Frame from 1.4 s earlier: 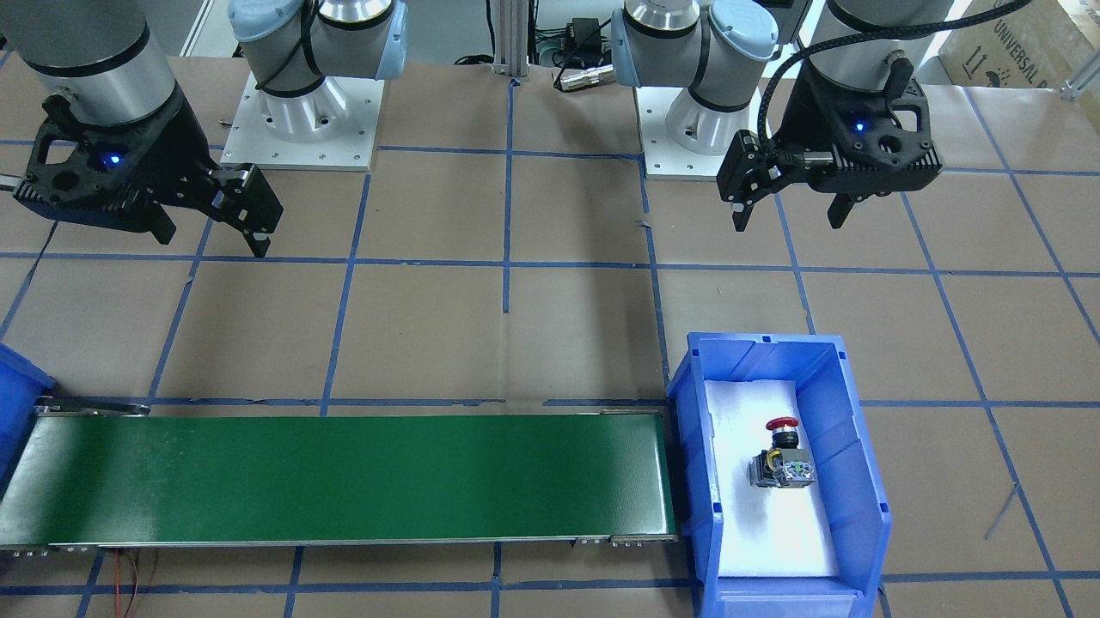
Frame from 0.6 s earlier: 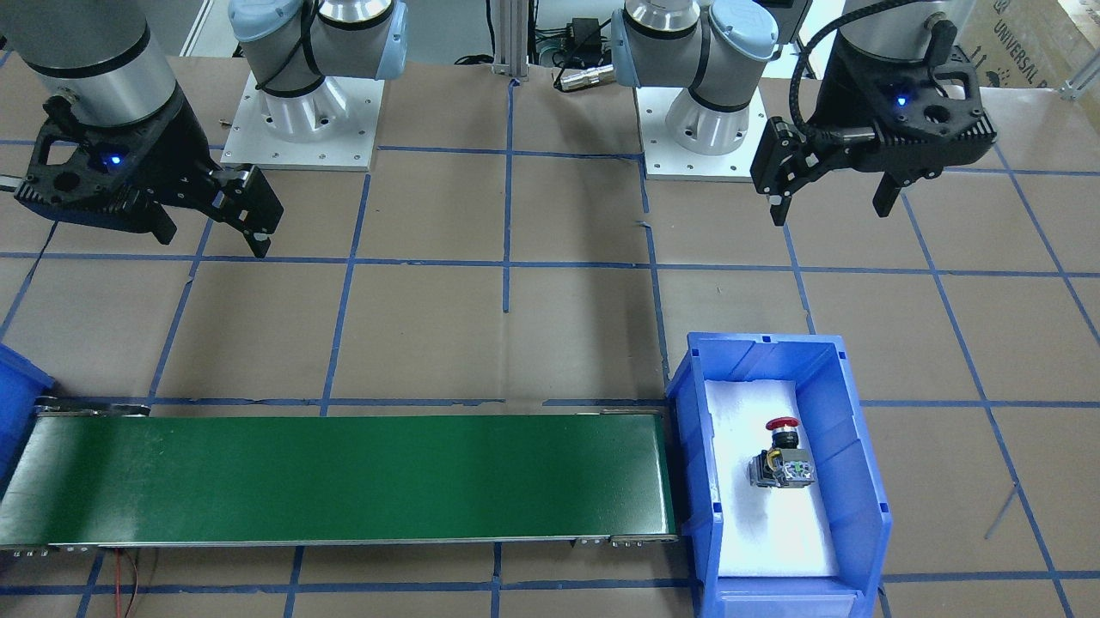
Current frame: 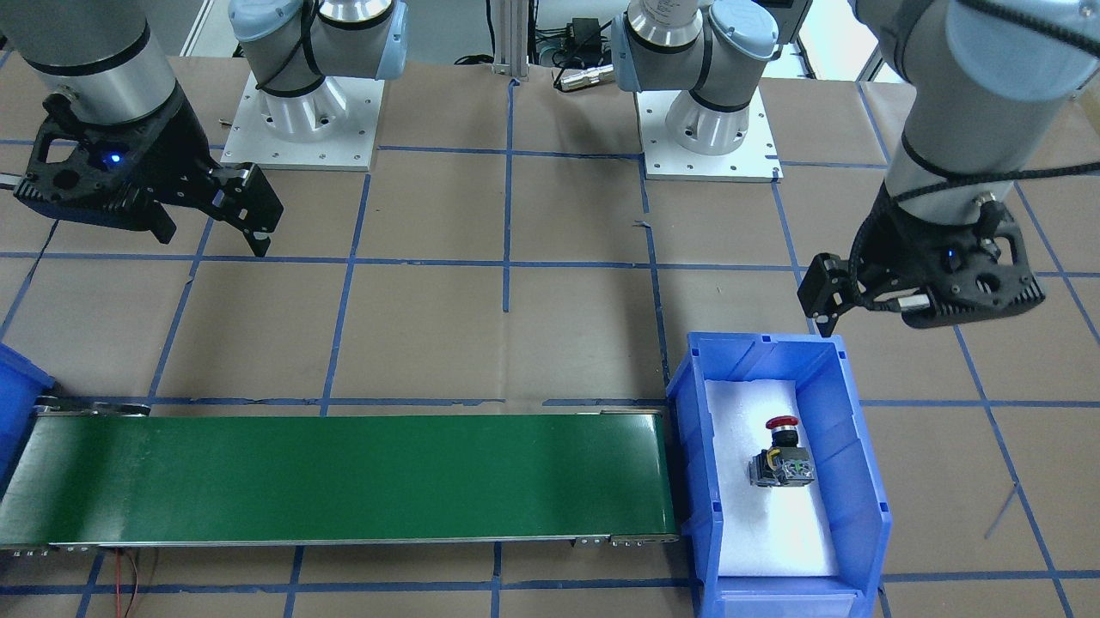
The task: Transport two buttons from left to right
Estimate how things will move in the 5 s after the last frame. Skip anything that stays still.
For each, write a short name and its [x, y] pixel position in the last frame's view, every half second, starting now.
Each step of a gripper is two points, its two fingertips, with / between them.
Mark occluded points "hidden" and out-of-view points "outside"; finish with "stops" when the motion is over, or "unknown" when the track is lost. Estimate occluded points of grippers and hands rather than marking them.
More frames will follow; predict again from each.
red push button: [782, 455] [782, 455] [782, 455] [782, 455] [782, 455] [791, 456] [802, 456] [791, 454] [747, 448] [704, 442] [672, 453]
robot's left gripper: [914, 311]/[824, 324] [882, 376]/[799, 386] [848, 411]/[772, 419] [841, 437]/[767, 444] [831, 448]/[761, 455] [820, 444]/[754, 450] [800, 448]/[767, 451] [825, 436]/[794, 439] [811, 418]/[779, 423] [719, 419]/[686, 425] [660, 445]/[629, 451]

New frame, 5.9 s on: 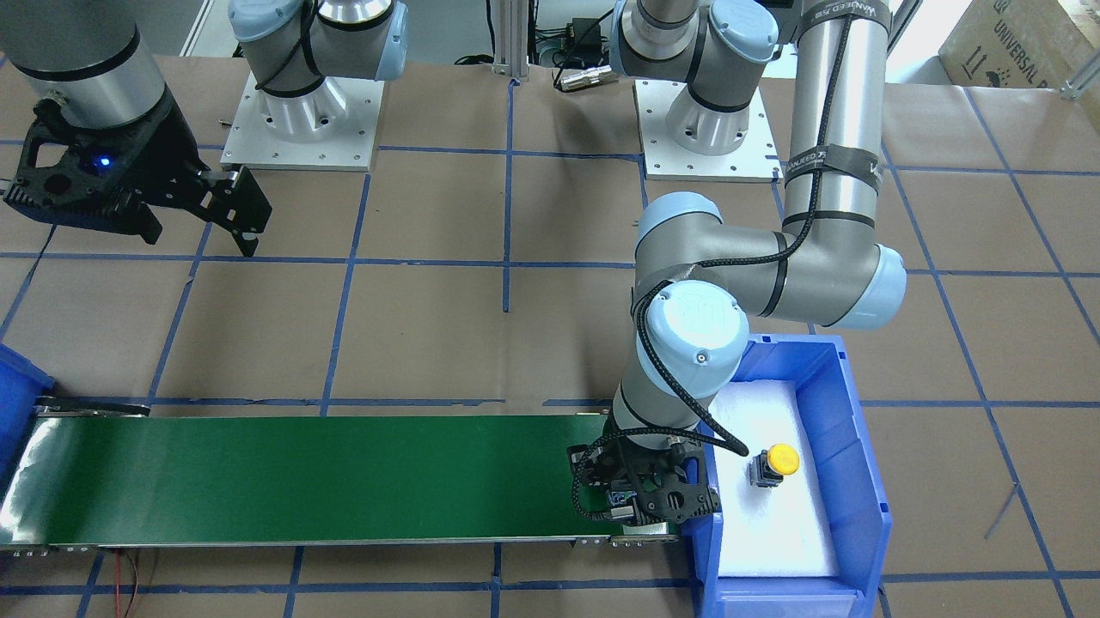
red push button: [622, 491] [613, 491] [603, 491] [594, 491] [582, 491] [571, 491] [560, 491] [548, 491] [537, 491] [526, 491] [514, 491]
yellow push button: [773, 467] [773, 467] [773, 467] [773, 467] [773, 467] [773, 467] [774, 468] [775, 469] [776, 470] [779, 458] [782, 434]
robot's left gripper: [634, 480]/[603, 485] [637, 477]/[590, 484] [672, 459]/[597, 466] [814, 464]/[738, 476] [832, 482]/[759, 494] [820, 475]/[751, 483] [824, 466]/[757, 474] [816, 459]/[750, 466] [798, 460]/[757, 464] [808, 463]/[777, 467] [825, 418]/[792, 423]

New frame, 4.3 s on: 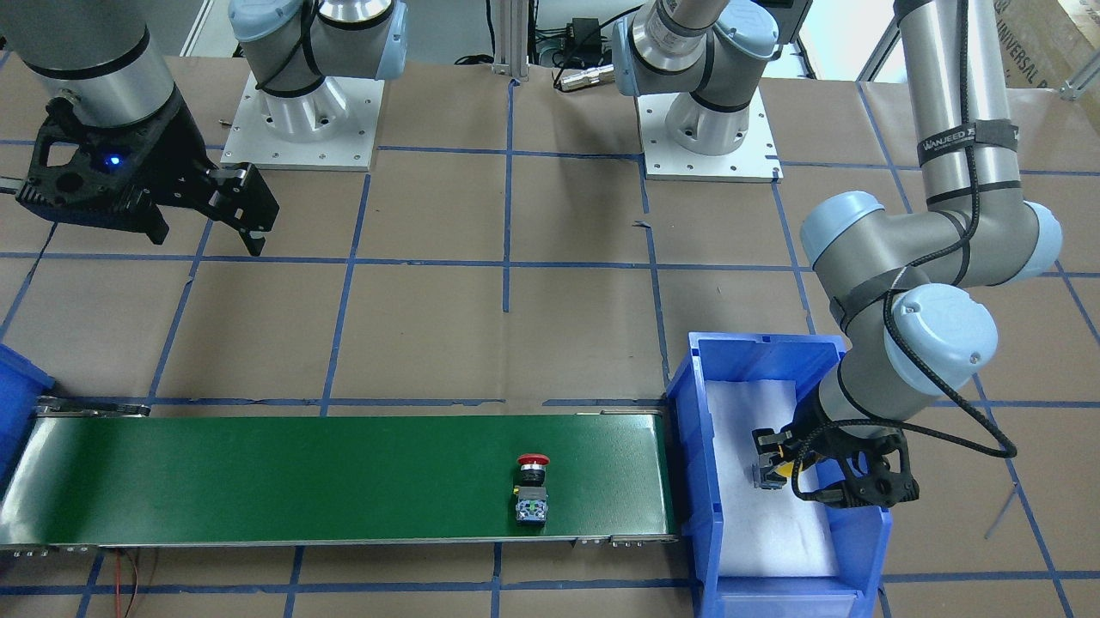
red push button: [531, 491] [519, 491] [508, 491] [495, 491] [483, 491] [470, 491] [460, 492] [449, 492] [439, 493] [428, 493] [417, 493]
yellow push button: [777, 470] [780, 445] [781, 423] [740, 432] [688, 447] [637, 460] [628, 469] [618, 477] [609, 482] [599, 481] [590, 480]
robot's left gripper: [796, 463]/[766, 466] [824, 442]/[792, 446] [803, 411]/[769, 416] [757, 423]/[722, 429] [687, 435]/[653, 441] [651, 453]/[618, 460] [643, 463]/[610, 469] [641, 468]/[608, 475] [657, 465]/[593, 477] [684, 459]/[607, 471] [807, 403]/[725, 419]

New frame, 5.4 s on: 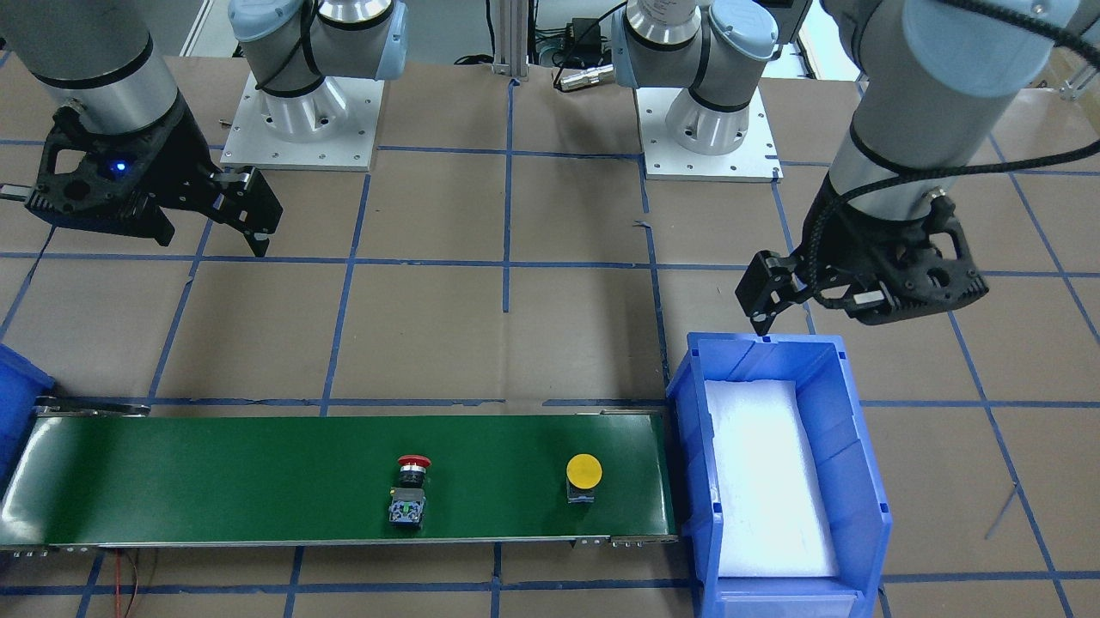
red push button: [409, 493] [399, 493] [388, 493] [378, 493] [368, 493] [358, 493] [347, 493] [336, 493] [325, 494] [314, 494] [304, 494]
yellow push button: [583, 479] [572, 479] [560, 479] [550, 479] [541, 479] [531, 479] [521, 479] [510, 479] [500, 479] [489, 479] [478, 479]
robot's left gripper: [843, 313]/[761, 330] [875, 264]/[794, 277] [854, 309]/[771, 314] [777, 368]/[691, 379] [695, 398]/[609, 412] [664, 431]/[579, 445] [648, 450]/[563, 464] [640, 451]/[555, 465] [636, 457]/[551, 473] [631, 462]/[546, 478] [641, 424]/[553, 437]
robot's right gripper: [259, 249]/[171, 239] [259, 250]/[170, 240] [261, 251]/[172, 240] [259, 251]/[170, 240] [258, 251]/[169, 240] [256, 251]/[167, 240] [256, 250]/[167, 240] [256, 251]/[167, 240] [255, 251]/[166, 241] [220, 271]/[131, 259] [138, 360]/[45, 348]

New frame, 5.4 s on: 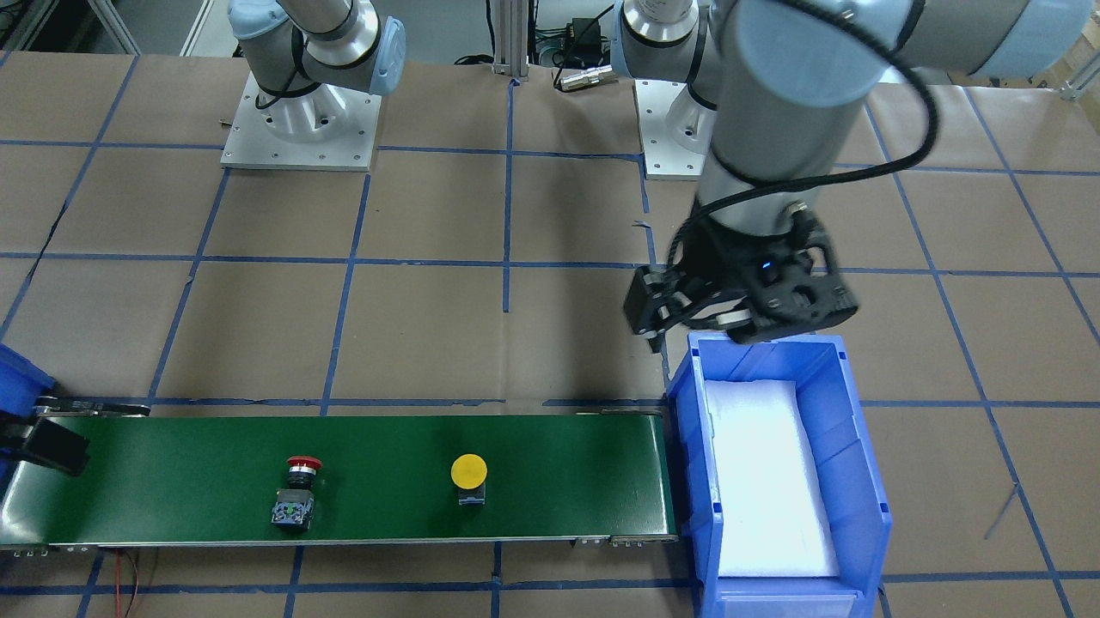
red push button: [296, 494] [284, 494] [272, 494] [260, 494] [249, 494] [237, 494] [226, 496] [214, 496] [202, 496] [190, 496] [177, 496]
yellow push button: [469, 479] [458, 480] [447, 480] [435, 481] [423, 481] [410, 481] [401, 481] [389, 481] [376, 481] [364, 481] [351, 481]
robot's left gripper: [737, 330]/[651, 349] [855, 252]/[783, 279] [848, 217]/[773, 230] [835, 217]/[758, 227] [814, 219]/[737, 226] [822, 221]/[742, 228] stops
robot's right gripper: [75, 465]/outside [95, 504]/[12, 491] [116, 496]/[33, 490] [129, 490]/[47, 487] [142, 494]/[63, 492] [148, 494]/[71, 492] [149, 496]/[72, 494] [151, 495]/[75, 492] [158, 492]/[82, 488] stops

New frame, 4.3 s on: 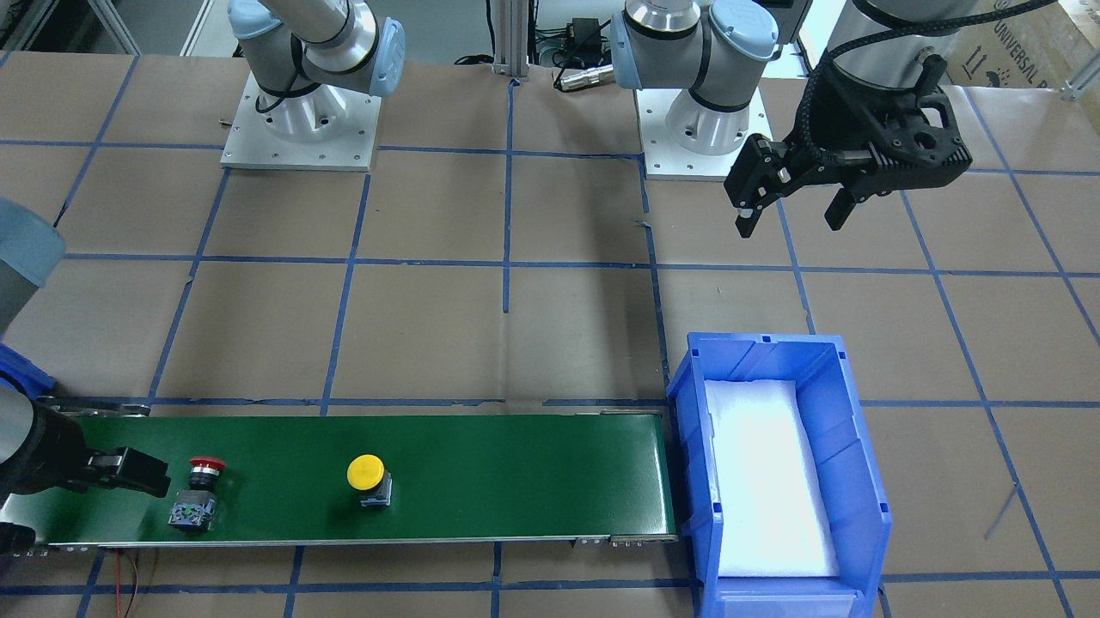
red push button: [196, 496] [183, 496] [171, 496] [158, 497] [151, 498] hidden hidden hidden hidden hidden hidden
yellow push button: [369, 481] [357, 481] [344, 481] [333, 482] [321, 482] [309, 482] [296, 482] [284, 482] [272, 482] [260, 482] [248, 482]
robot's right gripper: [160, 493]/[86, 490] [161, 495]/[86, 492] [168, 495]/[95, 493] [182, 493]/[112, 491] [185, 494]/[126, 493] [153, 500]/[121, 499] [6, 505]/outside outside outside outside outside

